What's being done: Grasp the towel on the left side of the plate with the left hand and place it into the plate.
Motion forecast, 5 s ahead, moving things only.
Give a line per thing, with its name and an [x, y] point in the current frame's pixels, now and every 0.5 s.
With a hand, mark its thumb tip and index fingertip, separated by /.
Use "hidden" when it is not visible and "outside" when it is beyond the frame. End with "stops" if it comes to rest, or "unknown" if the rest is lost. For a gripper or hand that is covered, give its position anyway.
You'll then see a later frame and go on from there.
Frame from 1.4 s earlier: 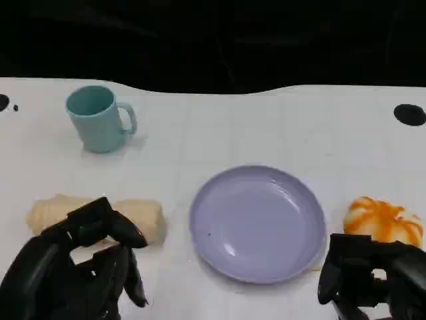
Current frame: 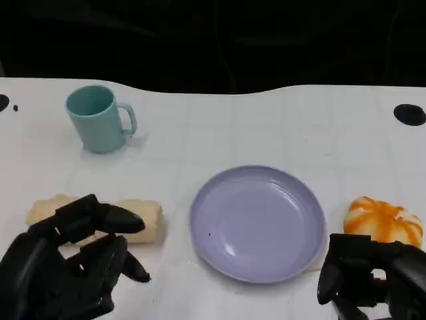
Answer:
rolled beige towel: [96, 221] [96, 221] [96, 221] [96, 221] [90, 223] [95, 229] [116, 225] [146, 205] [177, 192] [214, 208] [250, 224]
left black robot hand: [148, 279]/[143, 227] [137, 258]/[131, 182] [125, 245]/[130, 159] [116, 246]/[134, 175] [107, 249]/[124, 195] [110, 251]/[128, 205] [130, 245]/[150, 200] [161, 228]/[179, 180] [191, 216]/[209, 164] [213, 226]/[243, 162] [236, 235]/[278, 161]
right black robot hand: [357, 319]/[322, 302] [357, 319]/[321, 302] [356, 319]/[321, 303] [355, 319]/[320, 306] [355, 319]/[321, 309] [355, 319]/[321, 310] [355, 319]/[320, 311] stops

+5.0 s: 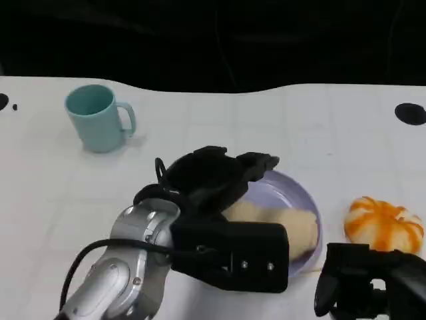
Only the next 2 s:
left black robot hand: [236, 235]/[278, 161] [213, 225]/[259, 144] [193, 229]/[225, 171] [170, 277]/[175, 221] [158, 299]/[150, 238]

